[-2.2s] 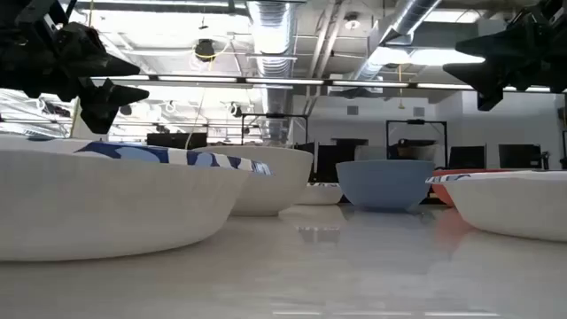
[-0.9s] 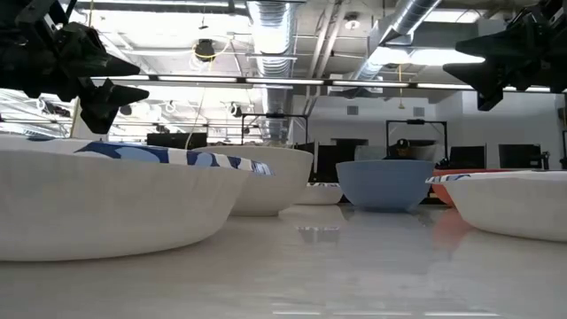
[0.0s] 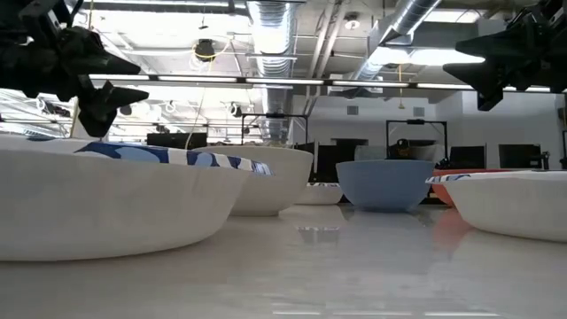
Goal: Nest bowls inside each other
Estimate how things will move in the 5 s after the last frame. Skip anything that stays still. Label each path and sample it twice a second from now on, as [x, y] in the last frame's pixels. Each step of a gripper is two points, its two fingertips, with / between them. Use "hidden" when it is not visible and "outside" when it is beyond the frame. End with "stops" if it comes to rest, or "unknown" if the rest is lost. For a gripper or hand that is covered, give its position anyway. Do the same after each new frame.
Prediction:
white paper bowl with blue patterned rim: [526, 205] [526, 205] [526, 205] [526, 205] [526, 205] [526, 205] [526, 205] [527, 204] [510, 160] [408, 37] [329, 72]
robot's left gripper: [146, 93]/[138, 72] [152, 91]/[152, 69] [143, 17]/outside outside outside outside outside [131, 15]/outside [138, 23]/outside [142, 27]/outside [139, 41]/[140, 12]
robot's right gripper: [456, 50]/[444, 69] [454, 48]/[443, 71] [456, 12]/[445, 40] outside [521, 38]/[518, 66] [524, 100]/[521, 119] [520, 166]/[519, 179] [536, 203]/[530, 211] [554, 190]/[554, 191] [419, 52]/[419, 53] [348, 73]/[348, 74]

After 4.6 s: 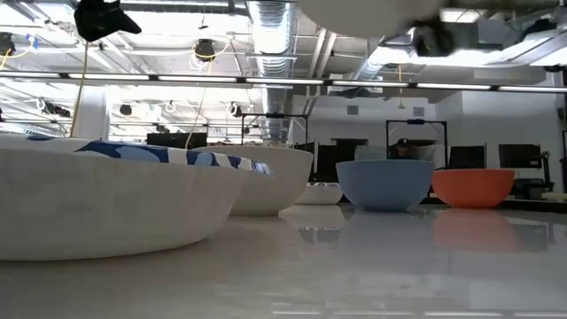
white paper bowl with blue patterned rim: [370, 7] [319, 89] [317, 157] [317, 169] [316, 181] [316, 190] stops
robot's left gripper: [143, 29]/outside [137, 43]/[138, 16] [138, 46]/[142, 20] [140, 48]/[145, 24] [141, 48]/[145, 25] [140, 48]/[145, 24] [132, 42]/[127, 11] [129, 103]/[127, 74] [132, 129]/[124, 100] [135, 160]/[125, 134] [126, 193]/[118, 172]
robot's right gripper: [381, 29]/[381, 31] [343, 94]/[344, 94] [339, 159]/[339, 160] [334, 179]/[336, 180] [333, 174]/[342, 180] [338, 154]/[352, 163] [336, 51]/[338, 74] [352, 27]/[354, 54] [359, 34]/[361, 59] stops

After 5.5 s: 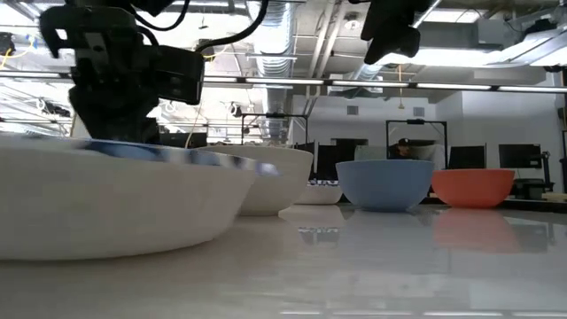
white paper bowl with blue patterned rim: [105, 197] [128, 128] [199, 43] [253, 26] [263, 40] [274, 54] [287, 91] [300, 128] [308, 154] [310, 164] [312, 175]
robot's left gripper: [139, 182]/[138, 182] [123, 139]/[123, 139] [187, 37]/[187, 37] [224, 43]/[224, 43] [234, 48]/[234, 48] [234, 50]/[234, 50] [230, 62]/[240, 47] [225, 71]/[241, 49] stops
robot's right gripper: [369, 37]/[370, 62] [368, 39]/[372, 64] [354, 44]/[366, 66] [357, 17]/[367, 36] [320, 11]/[330, 33] [312, 39]/[320, 52] [330, 68]/[331, 68] [335, 125]/[335, 125] [341, 148]/[341, 148] [341, 161]/[341, 161] [335, 175]/[336, 176]

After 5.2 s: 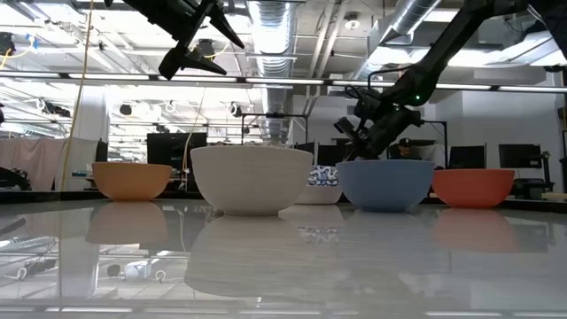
robot's left gripper: [226, 71]/[242, 48] [226, 71]/[242, 48] [228, 70]/[243, 46] [229, 69]/[243, 45] [229, 69]/[243, 45] [229, 69]/[243, 45] [229, 69]/[243, 45] [228, 72]/[241, 48] [233, 58]/[239, 26] [234, 61]/[241, 29] [231, 76]/[241, 48]
robot's right gripper: [336, 173]/[339, 177] [339, 171]/[342, 175] [340, 170]/[343, 174] [337, 168]/[342, 173] [334, 164]/[339, 170] [335, 164]/[339, 170] [335, 161]/[347, 176] [337, 123]/[346, 139] [382, 18]/[382, 43] [447, 52]/[449, 71] [429, 119]/[439, 122]

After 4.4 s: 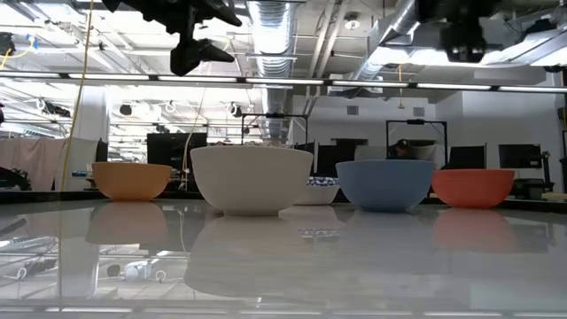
blue plastic bowl: [385, 184] [385, 184] [385, 184] [386, 184] [382, 170] [345, 139] [301, 143] [306, 162] [304, 175] stops
robot's left gripper: [233, 58]/[240, 26] [231, 76]/[241, 48] [231, 76]/[241, 48] [231, 76]/[241, 48] [231, 76]/[241, 48] [231, 78]/[241, 51] [229, 80]/[239, 53] stops
robot's right gripper: [435, 21]/[436, 48] [433, 102]/[442, 107] [403, 151]/[412, 153] [398, 176]/[407, 176] [404, 175]/[405, 175] [369, 120]/[369, 120] [327, 138]/[327, 139] [330, 157]/[331, 157] [327, 172]/[329, 173] [325, 162]/[337, 166] [397, 122]/[411, 122]

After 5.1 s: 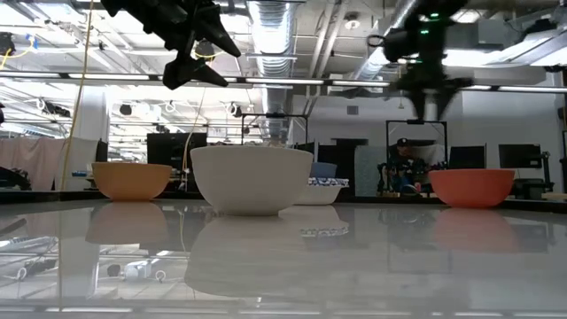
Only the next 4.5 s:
red plastic bowl: [471, 188] [471, 188] [471, 188] [471, 188] [470, 185] [469, 183] [467, 184] [460, 188] stops
robot's right gripper: [417, 124]/[434, 123] [455, 137]/[478, 136] [478, 148]/[504, 147] [493, 149]/[518, 148] [494, 172]/[517, 173] [491, 182]/[494, 183] [472, 177]/[472, 177] [414, 138]/[417, 139] [432, 158]/[446, 153] [437, 181]/[448, 175]

